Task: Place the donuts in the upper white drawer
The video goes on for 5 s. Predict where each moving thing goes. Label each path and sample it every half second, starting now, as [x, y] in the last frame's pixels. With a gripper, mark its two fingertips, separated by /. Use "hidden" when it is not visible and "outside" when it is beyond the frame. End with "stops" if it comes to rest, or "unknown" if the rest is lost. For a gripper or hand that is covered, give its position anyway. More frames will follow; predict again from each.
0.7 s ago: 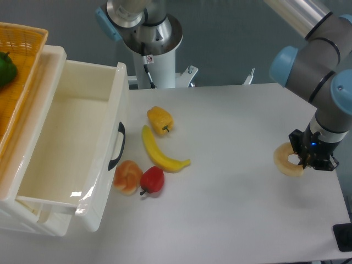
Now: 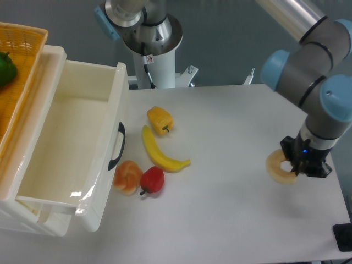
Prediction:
tan ring donut: [281, 167] [246, 162] [201, 151] [146, 136] [104, 134] [94, 148] [83, 161] [85, 166] [87, 169] [90, 173] [91, 173]
gripper: [304, 172]/[304, 172] [263, 172]/[263, 172] [222, 160]/[222, 160] [163, 140]/[163, 140] [110, 136]/[110, 136] [84, 138]/[82, 136] [91, 148]/[69, 125] [93, 148]/[68, 123] [122, 147]/[93, 125] [193, 145]/[158, 127] [265, 151]/[235, 131]

